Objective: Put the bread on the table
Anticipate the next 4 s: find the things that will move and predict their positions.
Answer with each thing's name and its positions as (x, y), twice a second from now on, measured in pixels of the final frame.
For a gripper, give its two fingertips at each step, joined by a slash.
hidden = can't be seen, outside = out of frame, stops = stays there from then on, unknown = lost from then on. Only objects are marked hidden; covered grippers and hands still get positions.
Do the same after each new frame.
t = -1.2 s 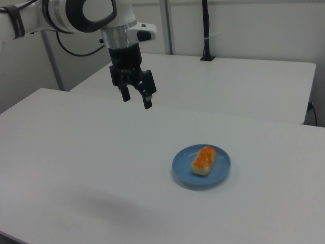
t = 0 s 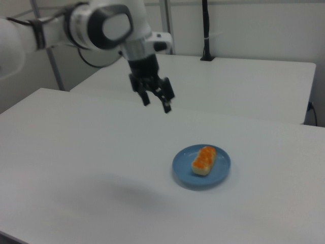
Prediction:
toasted bread roll: (204, 161) (204, 161) (204, 161) (206, 161) (187, 144) (159, 119) (92, 134) (24, 150) (13, 159)
gripper: (167, 111)/(148, 105) (205, 138)/(186, 131) (218, 160)/(200, 153) (212, 161)/(203, 158) (208, 155)/(206, 154) (161, 117)/(159, 117) (74, 125)/(73, 125) (18, 145)/(16, 145) (13, 160)/(10, 159)

